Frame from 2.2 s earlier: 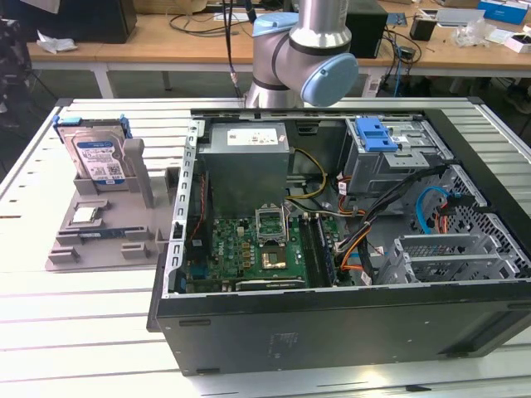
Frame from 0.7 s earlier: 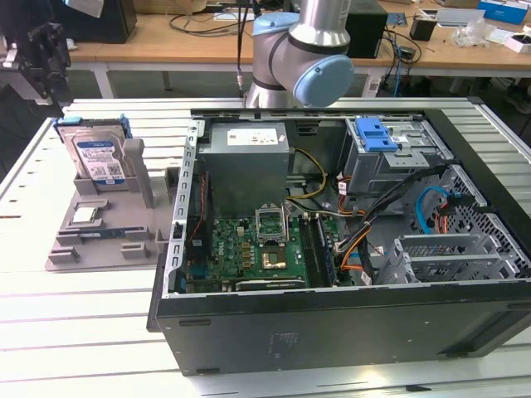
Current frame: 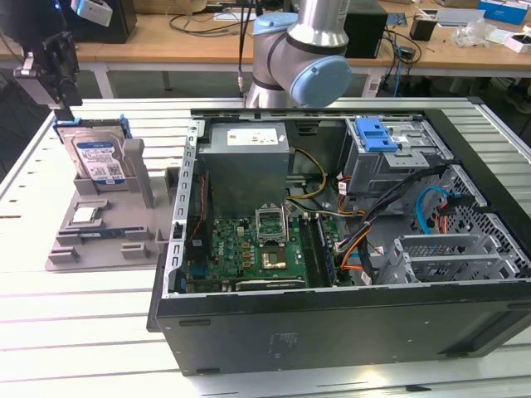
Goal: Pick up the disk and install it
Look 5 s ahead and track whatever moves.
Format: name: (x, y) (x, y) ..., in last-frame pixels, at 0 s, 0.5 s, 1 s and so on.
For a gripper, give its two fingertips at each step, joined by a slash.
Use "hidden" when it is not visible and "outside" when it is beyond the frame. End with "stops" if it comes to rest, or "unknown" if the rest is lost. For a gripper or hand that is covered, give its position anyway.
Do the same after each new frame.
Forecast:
black robot gripper: (66, 119)/(74, 104) (69, 124)/(76, 109) (72, 130)/(79, 115) (74, 136)/(81, 121) (77, 141)/(83, 126) (80, 146)/(86, 131) (82, 149)/(88, 134) (83, 149)/(87, 137) stops

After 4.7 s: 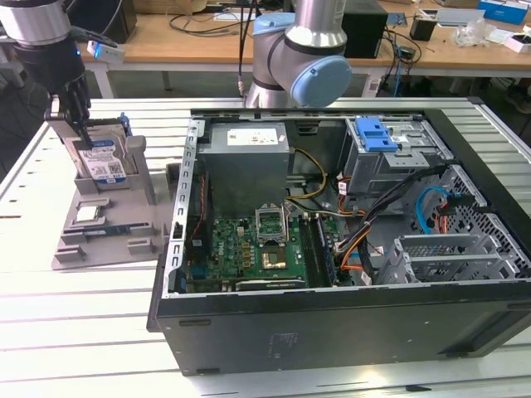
hard disk in blue caddy: (100, 153) (100, 153) (99, 152) (98, 148) (96, 144) (95, 140) (93, 136) (92, 132) (90, 126) (88, 119) (86, 111)
black robot gripper: (84, 148)/(86, 139) (84, 148)/(86, 139) (83, 147)/(86, 138) (81, 143)/(84, 134) (80, 139)/(83, 130) (78, 135)/(81, 126) (76, 129)/(79, 121) (74, 124)/(77, 116) (71, 117)/(74, 109) (68, 110)/(71, 102) (64, 101)/(68, 93)

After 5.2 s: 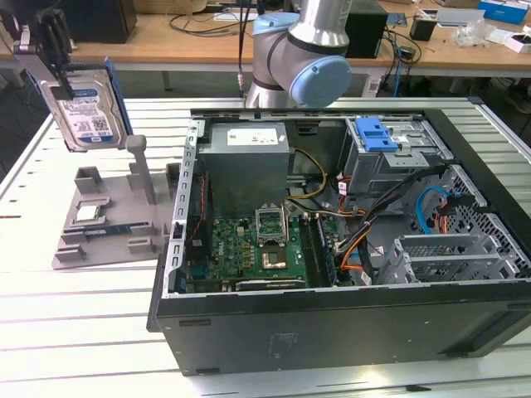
hard disk in blue caddy: (85, 108) (82, 99) (79, 90) (76, 82) (73, 74) (71, 65) (66, 54) (62, 44) (58, 34) (54, 23) (51, 14)
black robot gripper: (63, 98)/(66, 90) (59, 89)/(63, 81) (55, 79)/(59, 71) (52, 71)/(56, 63) (48, 62)/(52, 54) (44, 52)/(48, 45) (38, 39)/(43, 31) (33, 26)/(38, 18) (27, 13)/(32, 7) (23, 3)/(28, 0) outside

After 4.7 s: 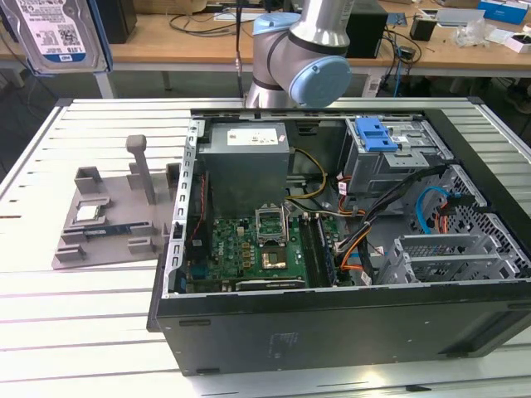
hard disk in blue caddy: (52, 18) (50, 12) (52, 8) (61, 6) (70, 5) (79, 3) (99, 3) (123, 3) (146, 3) (166, 3) (188, 3)

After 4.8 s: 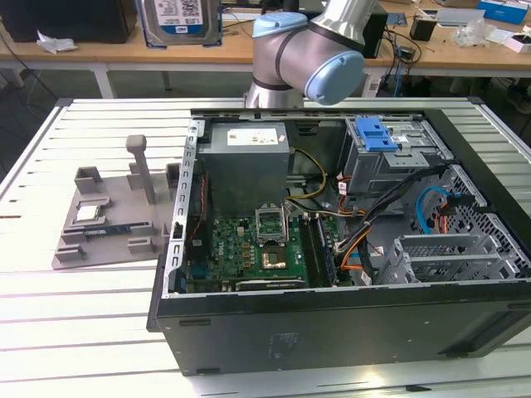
hard disk in blue caddy: (178, 3) (202, 3) (226, 3) (246, 3) (256, 5) (260, 7) (264, 10) (268, 13) (273, 15) (279, 18) (284, 22)

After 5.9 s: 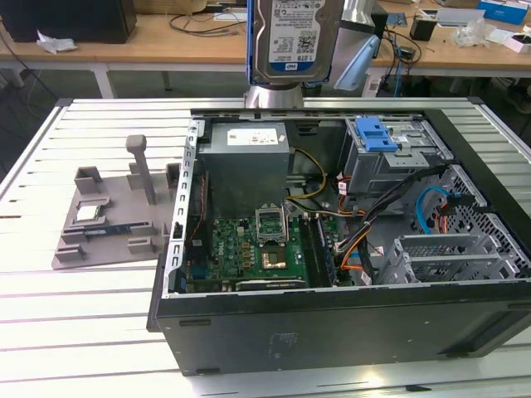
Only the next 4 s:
hard disk in blue caddy: (295, 27) (301, 30) (309, 34) (318, 39) (326, 44) (335, 49) (343, 53) (350, 57) (358, 61)
black robot gripper: outside outside (298, 4)/(296, 0) (308, 8)/(305, 1) (317, 13)/(314, 4) (326, 18)/(323, 8) (334, 23)/(330, 13) (341, 28)/(337, 17) (348, 32)/(344, 22)

